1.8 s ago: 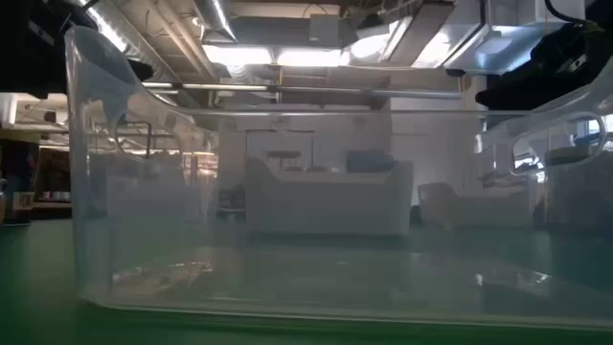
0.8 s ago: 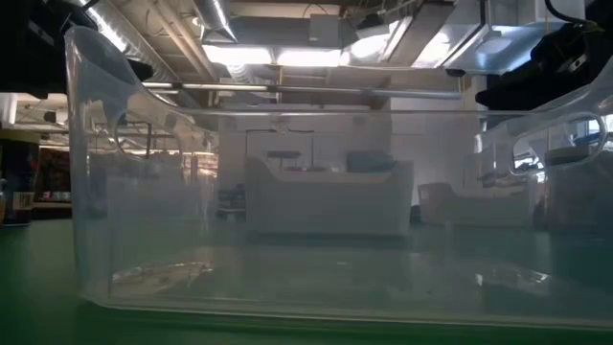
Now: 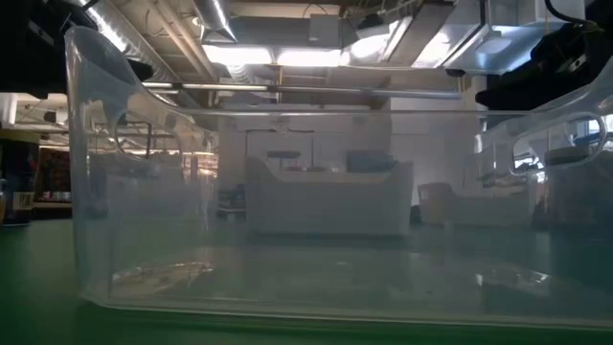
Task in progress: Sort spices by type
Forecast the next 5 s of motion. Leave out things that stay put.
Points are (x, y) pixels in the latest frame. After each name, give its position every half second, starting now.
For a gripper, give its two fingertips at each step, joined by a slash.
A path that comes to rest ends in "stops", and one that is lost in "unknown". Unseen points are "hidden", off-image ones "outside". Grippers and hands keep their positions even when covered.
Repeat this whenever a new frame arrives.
robot's left gripper: (151, 71)/(151, 71) (151, 71)/(151, 71) (151, 71)/(151, 71) (151, 71)/(151, 71) (151, 71)/(151, 71) (151, 65)/(151, 64) (150, 22)/(150, 22) (167, 18)/(167, 18) (146, 32)/(145, 32) (125, 69)/(121, 58) (92, 102)/(81, 88)
robot's right gripper: (477, 100)/(477, 100) (477, 100)/(477, 100) (477, 100)/(477, 100) (477, 100)/(477, 100) (477, 100)/(477, 100) (476, 101)/(475, 101) (471, 94)/(471, 94) (474, 61)/(474, 62) stops

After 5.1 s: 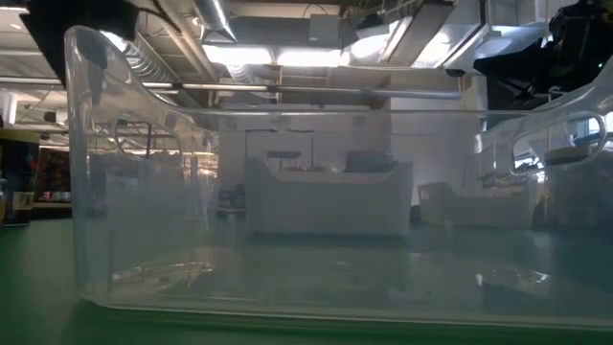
dark spice can with yellow lid: (16, 178) (16, 178) (16, 178) (16, 178) (16, 178) (16, 178) (16, 178) (15, 178) (35, 163) (94, 133) (158, 117)
robot's left gripper: (80, 106)/(71, 94) (36, 122)/(38, 119) (30, 124)/(31, 121) (28, 128)/(27, 126) (27, 128)/(29, 126) (33, 129)/(30, 127) (26, 144)/(19, 146) (5, 152)/outside (4, 151)/outside (96, 106)/(92, 106) (140, 95)/(142, 96)

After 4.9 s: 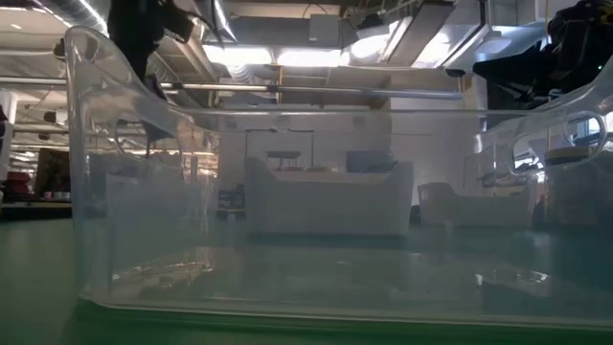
dark spice can with yellow lid: (153, 112) (179, 137) (193, 169) (198, 187) stops
robot's left gripper: (137, 92)/(138, 93) (168, 108)/(169, 111) (185, 143)/(183, 149) (190, 159)/(187, 164) (195, 162)/(194, 167) (191, 172)/(191, 178) (188, 158)/(184, 165) (201, 123)/(201, 122) (195, 94)/(196, 82) (172, 70)/(161, 53) (119, 71)/(106, 57)

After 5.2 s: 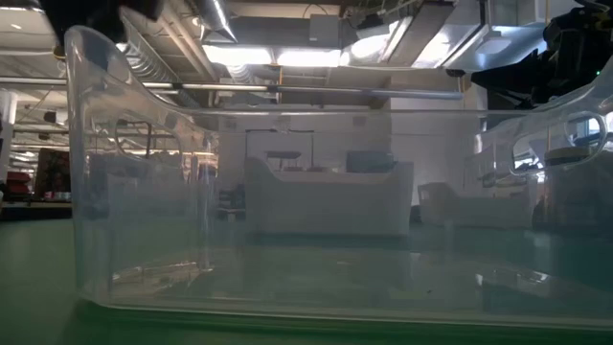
small spice jar: (1, 202) (1, 202) (1, 202) (3, 199) (5, 196) (55, 174) (157, 136) (231, 131) hidden hidden hidden
robot's left gripper: (92, 87)/(74, 76) (40, 137)/(5, 129) (1, 170)/outside outside outside (53, 163)/(28, 161) (172, 108)/(165, 104) (233, 122)/(226, 120) (284, 146)/(277, 148) (288, 187)/(279, 192) (289, 192)/(277, 199)

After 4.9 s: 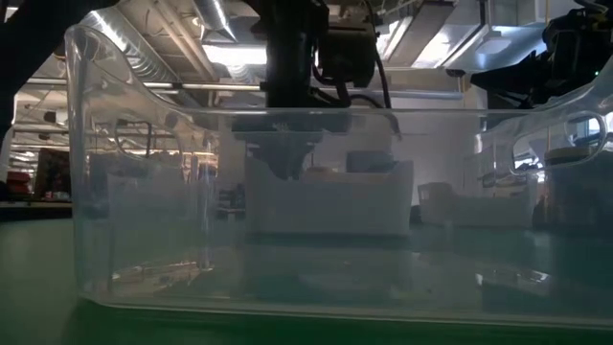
robot's left gripper: (288, 193)/(278, 199) (278, 179)/(263, 185) (270, 111)/(262, 110) (237, 81)/(234, 76) (226, 49)/(223, 43) (220, 37)/(220, 32) (216, 57)/(215, 52) (215, 63)/(213, 57) stops
robot's right gripper: (470, 80)/(470, 80) (470, 81)/(470, 81) (470, 84)/(470, 84) (471, 74)/(471, 74) (451, 62)/(451, 62) (382, 71)/(382, 71) (330, 109)/(341, 108) (314, 130)/(336, 125) (315, 154)/(338, 155) (308, 161)/(332, 163) (304, 168)/(328, 169)

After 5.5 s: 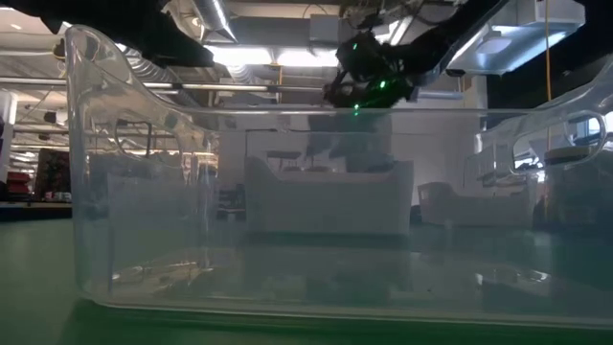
small spice jar: hidden hidden hidden hidden hidden (272, 164) (230, 168) (215, 186) (216, 204) stops
robot's right gripper: (307, 152)/(330, 155) (315, 168)/(338, 168) (305, 186)/(331, 184) (303, 192)/(329, 187) (304, 189)/(319, 185) (262, 139)/(276, 141) (208, 126)/(223, 131) (199, 160)/(214, 164) (195, 174)/(210, 178) (191, 172)/(211, 179) (237, 120)/(252, 130)

